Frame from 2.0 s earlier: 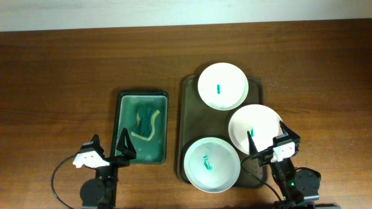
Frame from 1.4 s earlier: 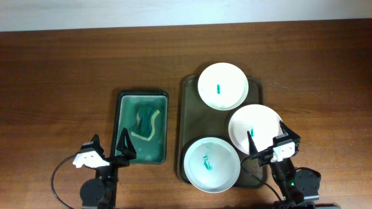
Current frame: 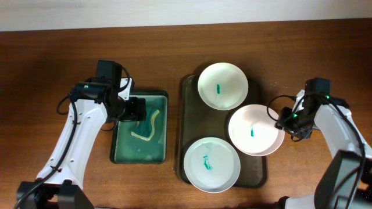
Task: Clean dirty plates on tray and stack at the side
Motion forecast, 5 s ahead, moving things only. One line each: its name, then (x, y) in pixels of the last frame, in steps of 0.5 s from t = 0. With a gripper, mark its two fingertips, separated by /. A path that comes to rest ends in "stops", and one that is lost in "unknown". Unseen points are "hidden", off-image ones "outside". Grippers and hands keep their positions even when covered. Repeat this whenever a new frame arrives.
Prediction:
pale pink plate: (256, 130) (254, 124) (240, 124) (239, 122) (238, 124) (237, 123) (237, 124) (239, 127) (237, 126) (235, 125) (234, 124)
pale blue plate: (212, 165) (212, 165) (212, 165) (212, 165) (210, 168) (208, 170) (208, 170) (208, 170) (207, 171) stops
cream white plate: (223, 87) (221, 84) (221, 84) (221, 84) (221, 84) (216, 78) stops
green and yellow sponge: (146, 122) (146, 122) (153, 126) (157, 114) (235, 125) (229, 118) (227, 123) (238, 127) (228, 124) (217, 121) (200, 120)
green tub of soapy water: (140, 127) (140, 127) (147, 129) stops
robot's left gripper: (121, 116)/(146, 114) (123, 116)/(143, 114) (140, 122)/(159, 124) (157, 117)/(157, 117) (238, 126)/(238, 126) (233, 118)/(233, 118) (219, 117)/(219, 117) (241, 132)/(241, 132) (220, 125)/(220, 125) (241, 131)/(241, 131) (196, 107)/(196, 107)
robot's right gripper: (275, 125)/(288, 131) (279, 133)/(279, 133) (266, 129)/(266, 129) (265, 127)/(265, 127) (261, 130)/(261, 130) (260, 131)/(260, 131) (259, 131)/(260, 132) (262, 134)/(262, 134) (259, 133)/(259, 133) stops

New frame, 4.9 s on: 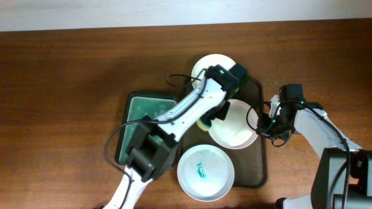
pale pink plate: (234, 124) (234, 124) (239, 121) (241, 116) (239, 110) (239, 106) (243, 103) (288, 112) (301, 125) stops
pale blue plate: (206, 172) (206, 172) (206, 172) (206, 172) (206, 172) (206, 172) (206, 172) (206, 172) (207, 165) (208, 149) (213, 133)
green and yellow sponge: (209, 119) (165, 126) (148, 128) stops
robot's left gripper: (209, 116)/(209, 116) (143, 126)/(152, 125) (134, 120)/(162, 117) stops
robot's right gripper: (258, 133)/(258, 133) (258, 132)/(260, 133) (256, 129)/(257, 129) (268, 109)/(268, 109) (266, 107)/(267, 107) (261, 107)/(261, 106) (266, 105)/(266, 105) (312, 127)/(312, 127) (303, 103)/(310, 108) (227, 164)/(234, 164) (238, 130)/(238, 130)

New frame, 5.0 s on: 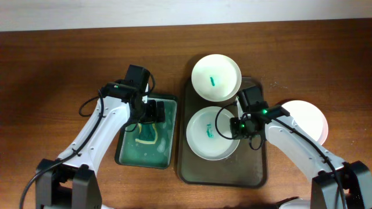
pale blue plate: (213, 133) (214, 136) (214, 136) (214, 136) (214, 135) (214, 134) (214, 133) (212, 131) (212, 131) (218, 125) (226, 118)
green and yellow sponge: (148, 128) (148, 128) (149, 124) (194, 116) (210, 123) (218, 134) (213, 131) (204, 131) (162, 111) (153, 115) (153, 126)
robot's left gripper: (134, 121)/(162, 118) (141, 126)/(156, 125) (150, 124)/(150, 124) (190, 113)/(190, 113) (221, 133)/(221, 133) (223, 130)/(223, 130) (199, 129)/(199, 129) (208, 131)/(208, 131) (171, 104)/(171, 104) (149, 126)/(158, 125) (134, 117)/(162, 113)
robot's right gripper: (238, 130)/(238, 130) (232, 134)/(242, 134) (239, 136)/(244, 137) (239, 137)/(239, 137) (238, 137)/(239, 137) (238, 137)/(238, 137) (237, 136)/(237, 136) (237, 136)/(237, 136) (237, 134)/(237, 134) (260, 127)/(261, 127) (252, 116)/(252, 116)

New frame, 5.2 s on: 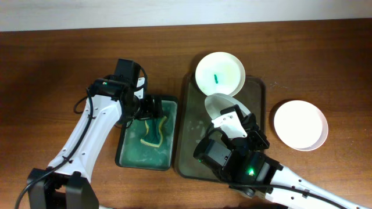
pale blue plate: (229, 115) (230, 115) (230, 114) (276, 116) (303, 122) (301, 125) stops
cream white plate: (220, 75) (220, 75) (220, 75) (220, 75) (220, 75) (218, 92) (214, 119) (212, 125) stops
robot's left gripper: (134, 117)/(162, 113) (134, 117)/(162, 113) (134, 117)/(162, 113) (134, 117)/(162, 113) (134, 117)/(162, 113) (134, 117)/(162, 113) (134, 117)/(162, 112) (134, 117)/(162, 112) (145, 112)/(165, 112) (155, 122)/(155, 122) (155, 135)/(155, 135)
robot's right gripper: (252, 115)/(252, 115) (253, 115)/(253, 115) (253, 115)/(253, 115) (295, 125)/(295, 125) (313, 121)/(322, 133) (235, 80)/(246, 81) (248, 119)/(248, 119) (234, 119)/(245, 120) (235, 124)/(235, 124) stops

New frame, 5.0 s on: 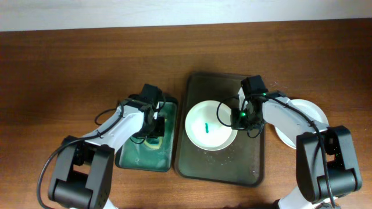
cream white plate: (211, 125) (210, 124) (211, 124) (212, 124) (209, 124) (210, 123) (210, 123) (209, 124) (216, 122) (238, 119) (230, 116)
green and yellow sponge: (153, 134) (166, 111) (188, 116) (210, 121) (196, 121) (196, 120) (187, 115) (151, 104) (151, 127) stops
robot's left gripper: (155, 135)/(155, 135) (167, 112)/(167, 112) (211, 125)/(211, 125) (212, 119)/(212, 119) (198, 121)/(198, 121) (221, 125)/(221, 125) (190, 117)/(190, 117) (150, 108)/(150, 108) (135, 113)/(161, 110) (132, 111)/(162, 108) (132, 111)/(162, 108)
robot's right gripper: (235, 126)/(236, 126) (235, 127)/(235, 127) (235, 128)/(235, 128) (236, 128)/(236, 128) (234, 128)/(234, 128) (235, 128)/(235, 128) (234, 128)/(234, 128) (234, 127)/(234, 127) (233, 126)/(233, 126) (264, 118)/(264, 118) (248, 115)/(248, 115)

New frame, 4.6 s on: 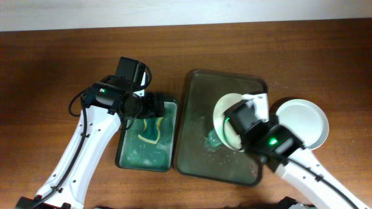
cream white plate: (235, 122) (229, 116) (227, 112) (227, 113) (264, 113) (300, 119) (302, 124) stops
robot's left gripper: (132, 111)/(162, 108) (132, 111)/(162, 108) (132, 111)/(162, 108) (132, 111)/(162, 108) (132, 111)/(162, 108) (132, 111)/(162, 108) (132, 111)/(162, 108) (132, 110)/(162, 107) (81, 130)/(112, 119) (86, 137)/(113, 128) (86, 138)/(113, 128)
robot's right gripper: (261, 119)/(262, 119) (248, 115)/(249, 115) (249, 115)/(249, 115) (244, 114)/(244, 114) (270, 109)/(270, 109) (313, 126)/(321, 140) (253, 122)/(284, 110) (247, 132)/(275, 123) stops

